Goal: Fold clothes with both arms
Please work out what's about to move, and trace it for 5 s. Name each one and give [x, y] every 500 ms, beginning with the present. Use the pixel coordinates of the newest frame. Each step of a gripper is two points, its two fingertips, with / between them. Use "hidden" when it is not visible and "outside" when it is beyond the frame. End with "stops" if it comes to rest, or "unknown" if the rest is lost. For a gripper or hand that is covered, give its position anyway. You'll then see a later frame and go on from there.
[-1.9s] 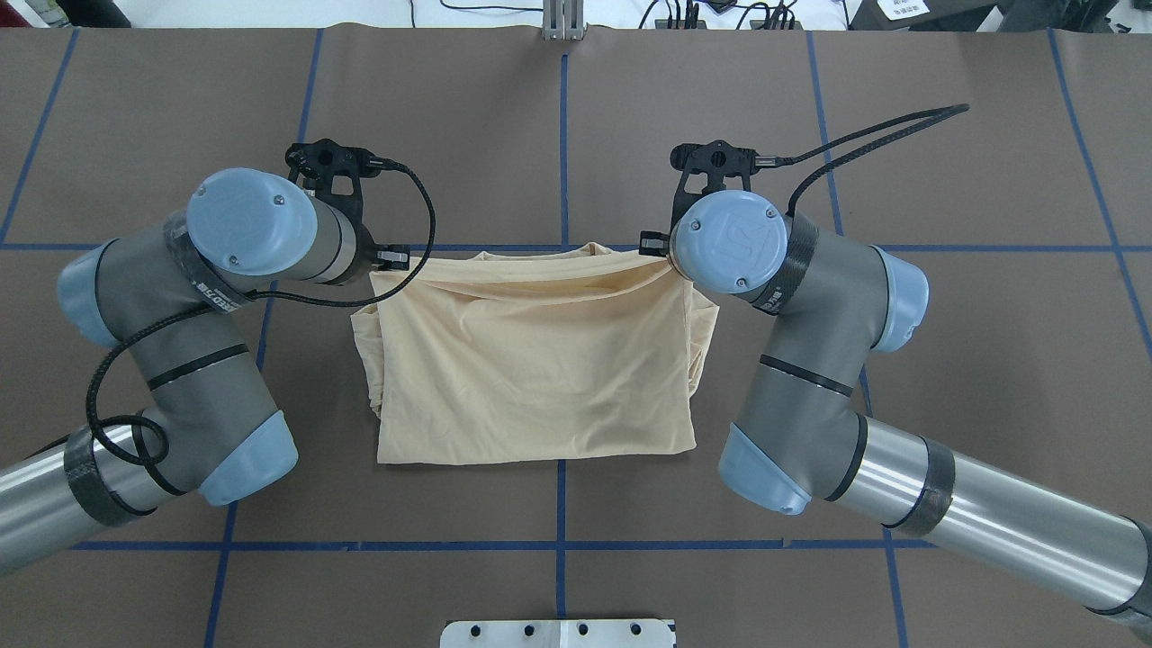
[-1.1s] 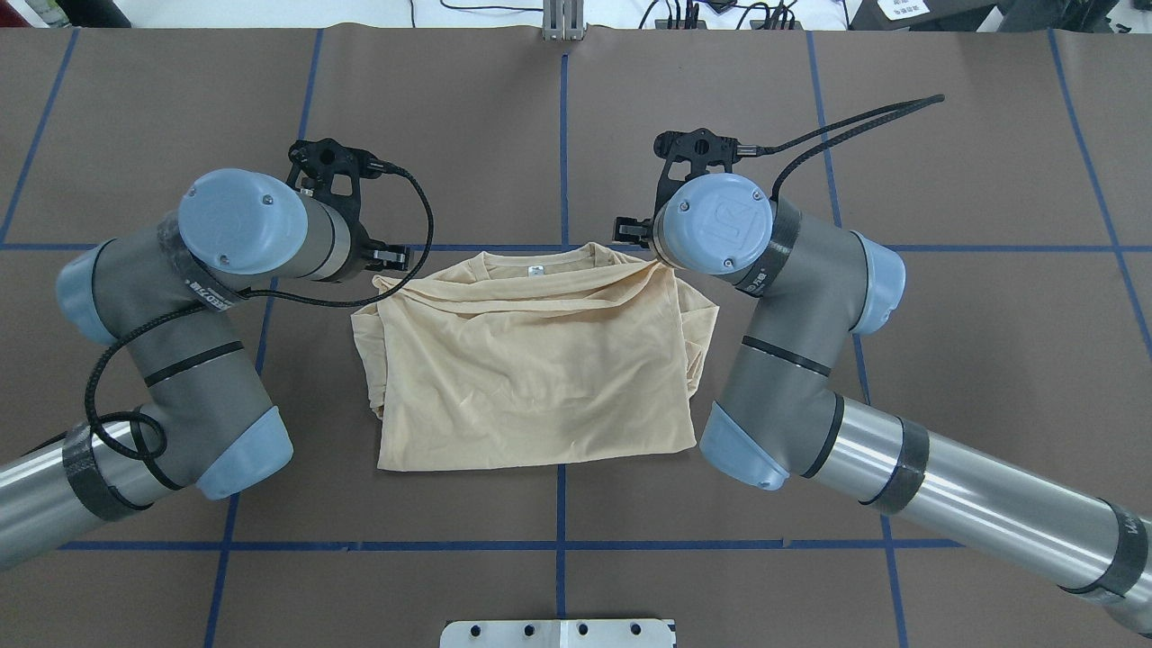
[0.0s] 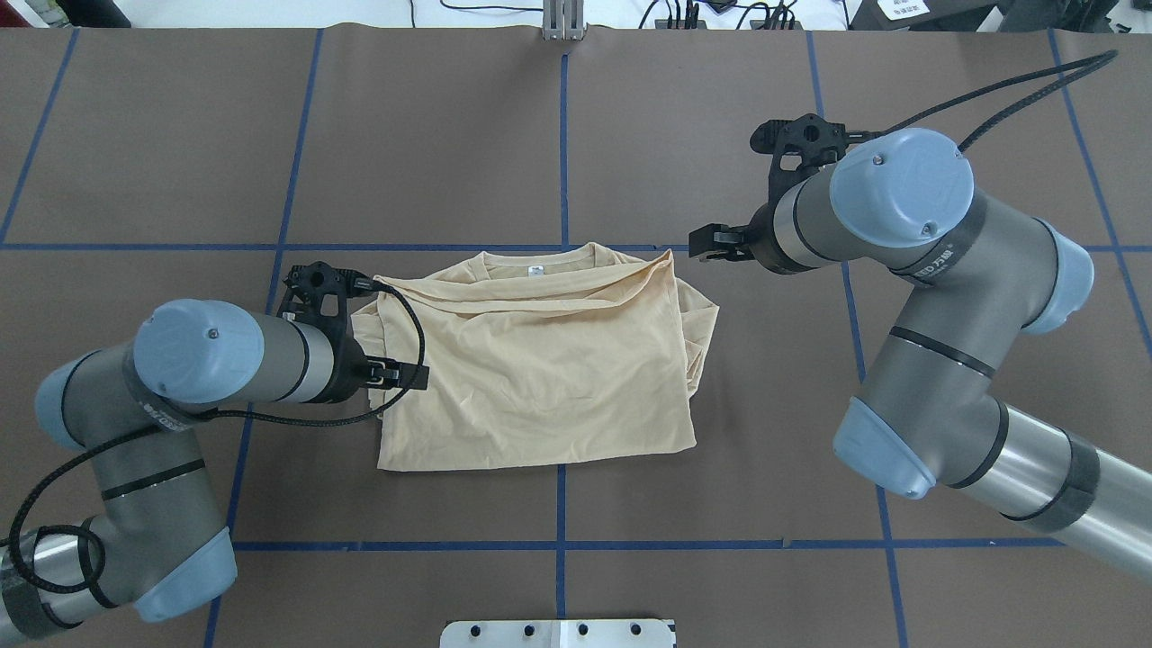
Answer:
cream t-shirt: [535, 358] [535, 358] [535, 358] [535, 358] [501, 336] [469, 306] [452, 270] [448, 254] stops
robot's left gripper: [360, 370]/[423, 378] [376, 426]/[434, 432] [386, 441]/[414, 444] [389, 441]/[390, 441] [351, 364]/[351, 364] [320, 230]/[320, 230] [378, 133]/[378, 133] [363, 101]/[381, 106] [295, 103]/[352, 123] [287, 109]/[344, 129] [288, 110]/[346, 130]
robot's right gripper: [703, 255]/[775, 256] [705, 253]/[776, 255] [704, 254]/[775, 255] [704, 256]/[775, 257] [701, 259]/[772, 260] [697, 261]/[768, 262] [694, 263]/[764, 265] [680, 266]/[750, 268] [585, 249]/[652, 262] [544, 265]/[595, 278] [537, 277]/[569, 285]

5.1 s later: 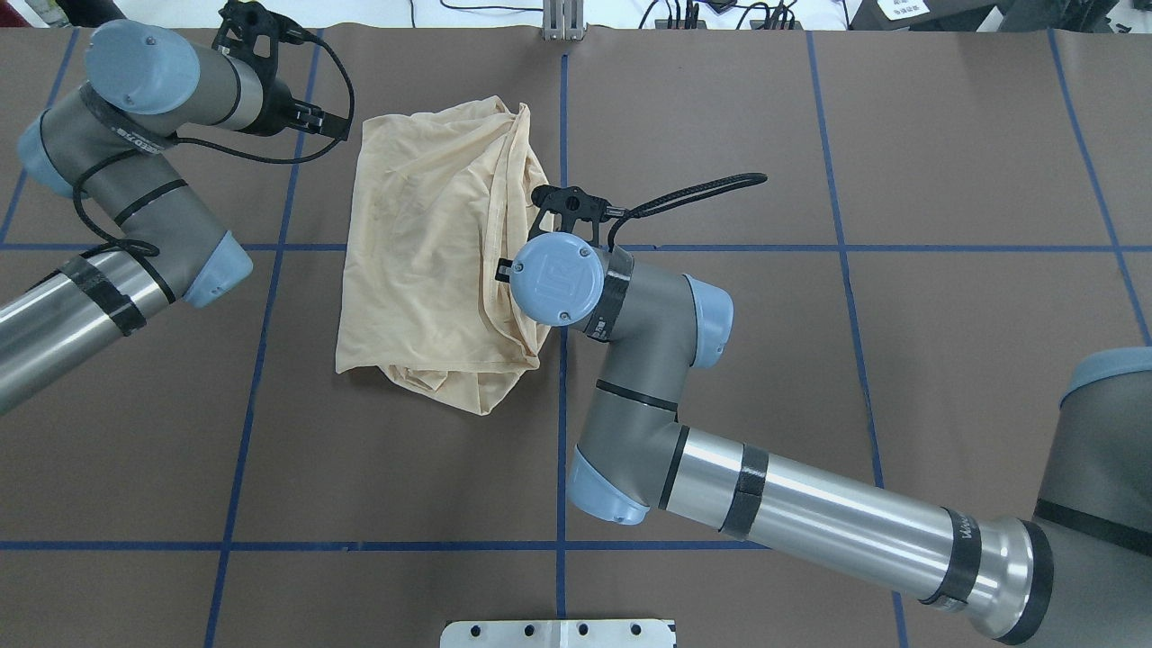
cream t-shirt: [448, 254] [448, 254] [448, 254] [448, 254] [459, 259] [508, 287] [530, 304] stops
robot's right gripper: [537, 280]/[568, 287] [540, 289]/[569, 295] [547, 291]/[563, 295] [552, 294]/[558, 296] [572, 302]/[573, 302] [632, 332]/[632, 332] [649, 356]/[649, 356] [632, 360]/[648, 362] [568, 342]/[628, 346] [556, 343]/[605, 342] [585, 347]/[591, 346]

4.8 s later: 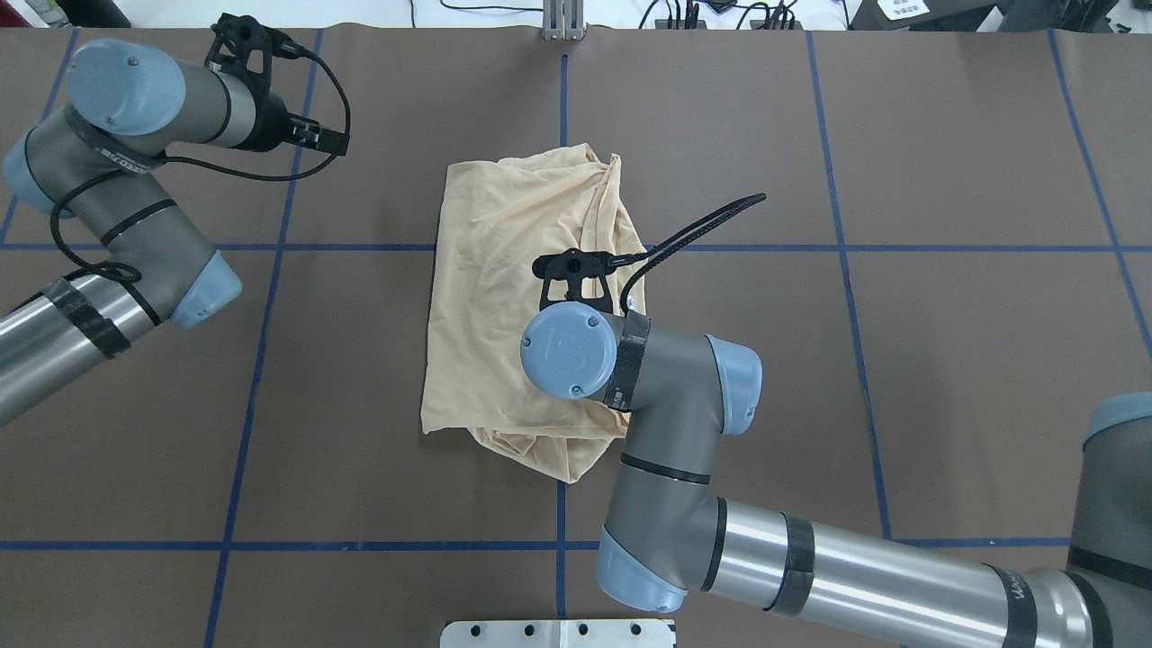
robot's left gripper: [288, 122]/[346, 143] [289, 124]/[347, 145] [290, 125]/[347, 146] [295, 131]/[352, 150] [297, 133]/[354, 152] [296, 134]/[353, 153] [296, 134]/[353, 153] [297, 135]/[354, 154] [298, 135]/[355, 154] [314, 170]/[370, 184] [352, 304]/[409, 312]
robot's right gripper: [577, 346]/[595, 344] [586, 347]/[590, 347] [617, 344]/[618, 344] [666, 352]/[668, 352] [630, 351]/[683, 344] [606, 383]/[666, 382] [618, 388]/[642, 387] [656, 389]/[656, 389] [660, 394]/[671, 394] [626, 389]/[687, 389] [628, 388]/[699, 389]

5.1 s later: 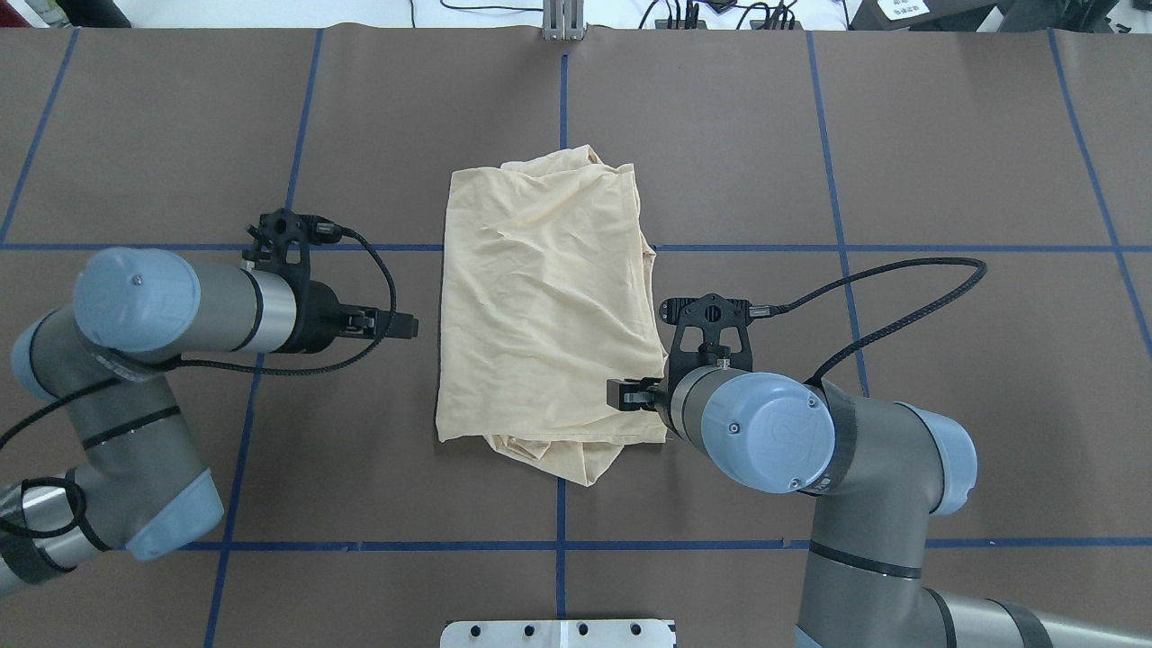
robot's left gripper: [358, 318]/[415, 325] [402, 402]/[459, 397] [428, 428]/[479, 423] [437, 430]/[480, 425] [442, 431]/[484, 426] [450, 431]/[481, 427] [464, 429]/[466, 429] stops
robot's right gripper: [628, 388]/[700, 389] [629, 388]/[701, 388] [629, 388]/[700, 388] [628, 389]/[700, 389] [629, 389]/[700, 389] [629, 389]/[700, 389] [623, 394]/[695, 397] [603, 398]/[669, 416] [584, 393]/[645, 417] [581, 399]/[638, 422] [588, 403]/[630, 420]

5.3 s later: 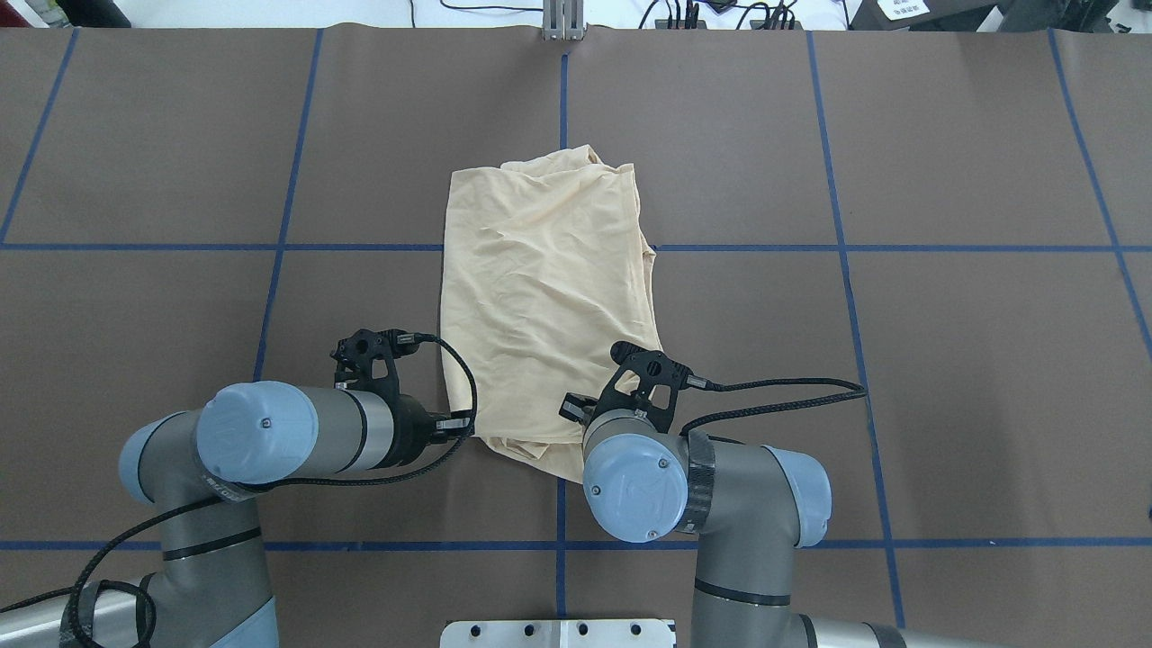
cream t-shirt: [549, 311] [555, 341] [561, 371] [567, 401] [564, 413] [562, 388] [559, 358] [558, 343] [558, 337] stops
robot's left gripper: [465, 428]/[467, 428] [467, 427]/[469, 427] [475, 433]/[478, 432] [477, 512]/[480, 511] [475, 537]/[478, 537] [487, 465]/[489, 465] [470, 383]/[473, 382] [460, 314]/[462, 314] [457, 299]/[459, 299] [457, 300]/[459, 299] [441, 290]/[469, 289]
robot's right gripper: [605, 409]/[612, 412] [613, 406]/[615, 407] [622, 428]/[624, 429] [626, 498]/[628, 499] [633, 489]/[635, 490] [633, 424]/[635, 425] [627, 358]/[629, 359] [621, 311]/[623, 311] [602, 285]/[604, 286] [599, 273]/[601, 274] [604, 255]/[616, 258]

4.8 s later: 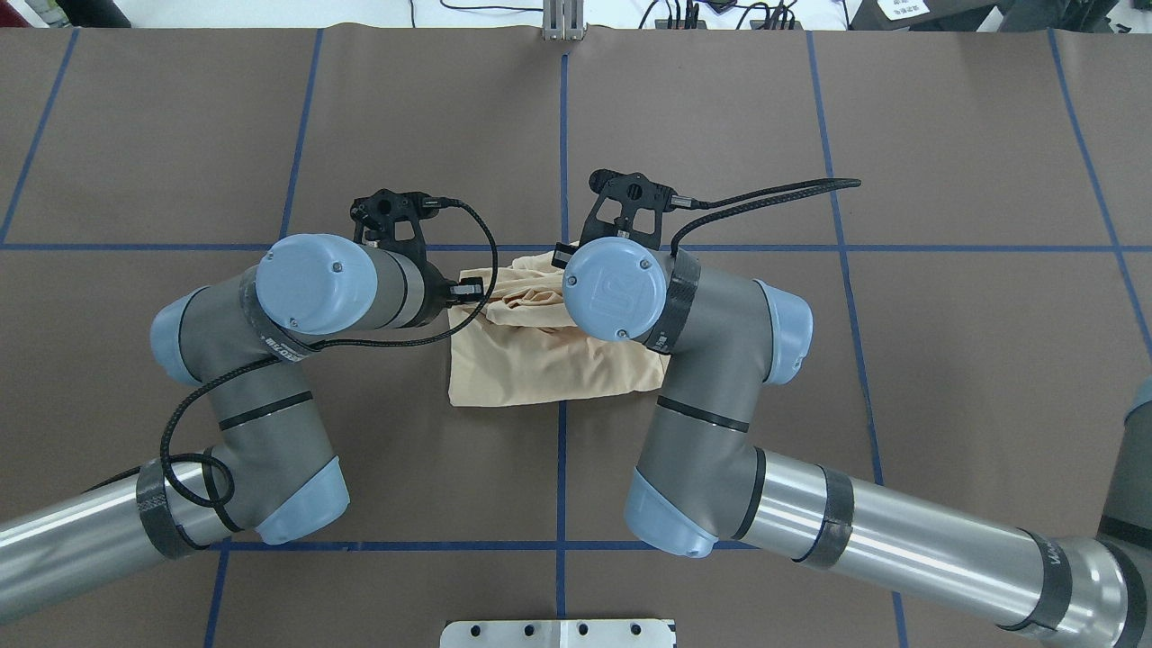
robot's left gripper: [456, 296]/[459, 296] [420, 280]/[477, 281] [404, 260]/[469, 267] [402, 258]/[468, 265] [402, 257]/[468, 264] [401, 255]/[467, 263] [388, 258]/[455, 266] [302, 253]/[376, 271] [123, 225]/[202, 246] outside outside
robot's right gripper: [605, 265]/[608, 266] [587, 244]/[622, 252] [551, 283]/[618, 296] [574, 318]/[596, 321] [582, 254]/[582, 254] [588, 208]/[588, 208] [580, 193]/[595, 196] [664, 197]/[733, 203] [890, 230]/[971, 221] outside outside

